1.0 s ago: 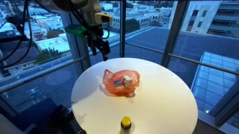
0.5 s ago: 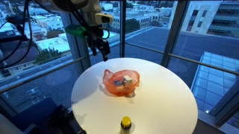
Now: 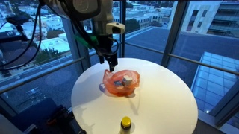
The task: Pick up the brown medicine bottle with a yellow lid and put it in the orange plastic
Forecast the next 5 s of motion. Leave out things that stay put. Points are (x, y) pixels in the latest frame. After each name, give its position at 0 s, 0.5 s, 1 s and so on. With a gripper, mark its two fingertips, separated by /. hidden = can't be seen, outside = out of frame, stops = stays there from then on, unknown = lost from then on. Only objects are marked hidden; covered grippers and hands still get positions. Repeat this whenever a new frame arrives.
brown medicine bottle with yellow lid: (126, 127) (126, 127) (126, 127) (126, 127) (126, 127) (126, 127) (126, 127) (125, 126) (124, 121) (124, 107) (124, 89)
gripper: (111, 72)/(102, 64) (120, 89)/(112, 78) (127, 104)/(119, 90) (126, 104)/(119, 90) (127, 116)/(121, 100) (128, 126)/(123, 109) (130, 129)/(124, 114) (128, 128)/(124, 116) (128, 121)/(125, 113) (127, 107)/(124, 101) (128, 87)/(125, 83)

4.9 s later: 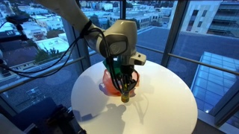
brown medicine bottle with yellow lid: (125, 93) (122, 78) (117, 71) (117, 75) (117, 77) (118, 76) (118, 76) (119, 76) (120, 76) (122, 77) (123, 77)
gripper: (128, 92)/(125, 87) (125, 76)/(122, 72) (119, 69)/(116, 66) (119, 73)/(116, 70) (120, 75)/(117, 71) (121, 74)/(118, 71) (122, 74)/(118, 71) (124, 76)/(118, 70) (124, 78)/(117, 71) (126, 76)/(119, 69) (127, 67)/(119, 61)

